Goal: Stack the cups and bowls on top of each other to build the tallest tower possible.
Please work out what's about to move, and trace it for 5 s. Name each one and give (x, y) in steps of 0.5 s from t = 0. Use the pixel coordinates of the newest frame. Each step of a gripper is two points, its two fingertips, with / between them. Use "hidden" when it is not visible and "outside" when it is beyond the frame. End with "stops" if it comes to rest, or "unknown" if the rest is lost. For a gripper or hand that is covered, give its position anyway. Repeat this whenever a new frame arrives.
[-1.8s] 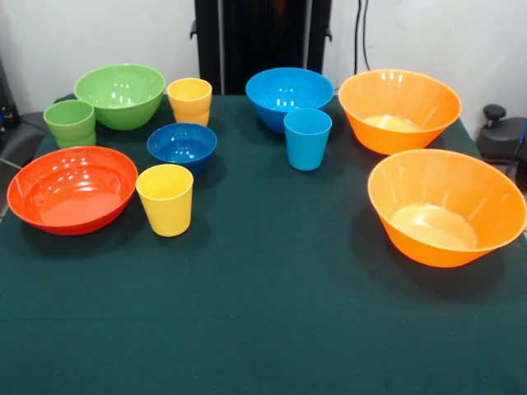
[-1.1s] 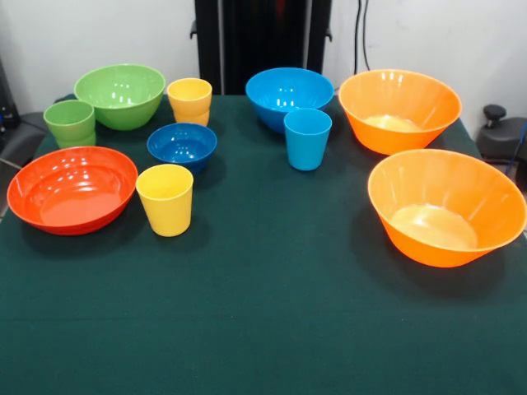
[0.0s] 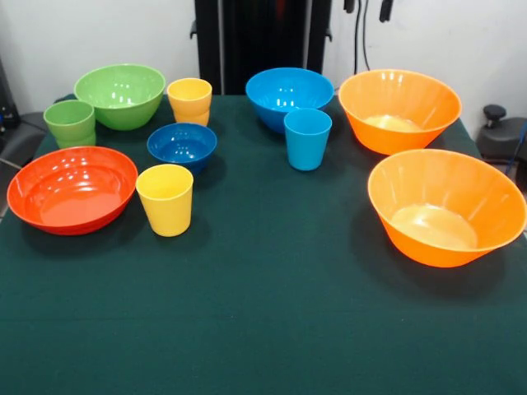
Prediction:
large blue bowl: (290, 99) (290, 99) (290, 99) (290, 99) (290, 99) (290, 99) (290, 99) (290, 99) (286, 98) (281, 98) (278, 100)
robot gripper: (348, 12)/(384, 21) (342, 25)/(376, 34) (334, 39)/(367, 48) (328, 49)/(359, 58) (325, 55)/(355, 65) (323, 65)/(352, 76) (320, 76)/(349, 86) (314, 86)/(343, 97) (311, 93)/(340, 104) stops

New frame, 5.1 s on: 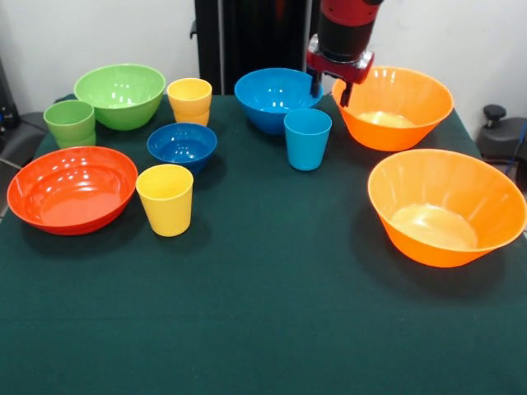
large orange bowl: (392, 107) (388, 108) (385, 109) (385, 109) (382, 110) stops
robot gripper: (314, 97)/(343, 107) (315, 105)/(346, 114) (315, 108)/(347, 117) (317, 109)/(349, 118) (319, 112)/(351, 121) (320, 114)/(352, 123) (322, 111)/(355, 120) (324, 107)/(357, 117) (324, 107)/(357, 117) (323, 113)/(356, 123) (319, 116)/(351, 127)

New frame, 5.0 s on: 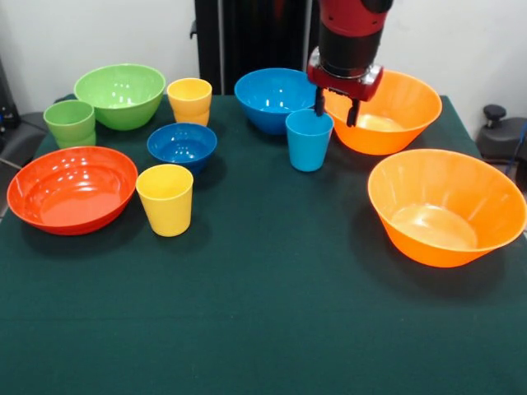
light blue cup: (309, 140) (309, 140) (308, 135) (308, 133) (308, 133) (308, 133) (308, 133) (303, 130) (301, 131) (301, 134) (299, 137)
robot gripper: (319, 116)/(351, 127) (315, 123)/(347, 133) (311, 128)/(342, 140) (310, 131)/(340, 143) (310, 131)/(340, 143) (310, 131)/(340, 143) (310, 131)/(340, 143) (318, 136)/(326, 140) (316, 138)/(325, 143) (317, 143)/(325, 148) (314, 147)/(322, 152)

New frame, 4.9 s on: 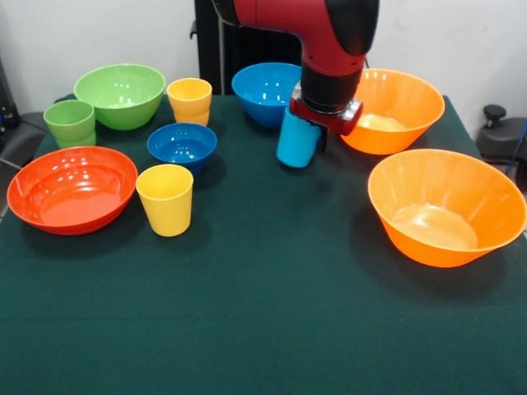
light blue cup: (299, 137) (297, 138) (289, 149) (284, 158) (285, 163) (285, 166) (285, 167) (285, 167) (284, 168) stops
robot gripper: (315, 147)/(323, 152) (313, 148)/(321, 153) (305, 157)/(313, 162) (300, 165)/(308, 170) (301, 173)/(310, 178) (302, 177)/(310, 182) (302, 177)/(310, 182) (301, 178)/(310, 183) (301, 180)/(309, 185) (301, 181)/(309, 186) (290, 181)/(319, 195)

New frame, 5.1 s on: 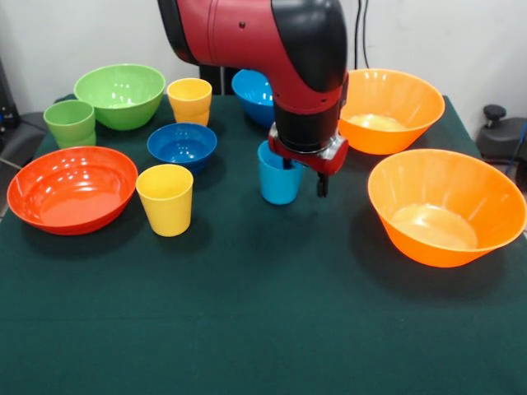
robot gripper: (287, 181)/(322, 197) (288, 183)/(324, 198) (289, 181)/(325, 197) (292, 177)/(327, 192) (298, 168)/(333, 182) (300, 160)/(336, 173) (300, 147)/(336, 161) (295, 125)/(333, 139) (273, 108)/(312, 123) (236, 92)/(272, 108) (221, 95)/(255, 110)

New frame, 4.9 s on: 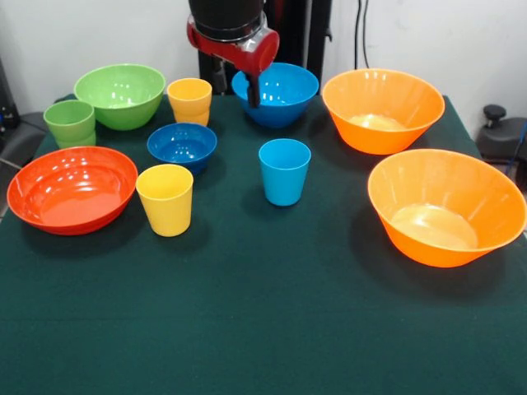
small dark blue bowl: (182, 148) (182, 148) (182, 148) (182, 148) (182, 148) (182, 148) (182, 148) (182, 148) (182, 148) (182, 148) (195, 145)
robot gripper: (221, 92)/(254, 108) (222, 106)/(255, 121) (222, 117)/(255, 132) (215, 122)/(248, 136) (204, 122)/(236, 137) (193, 124)/(224, 140) (190, 134)/(221, 149) (195, 138)/(225, 153) (200, 140)/(229, 154) (203, 141)/(231, 155) (204, 146)/(233, 160)

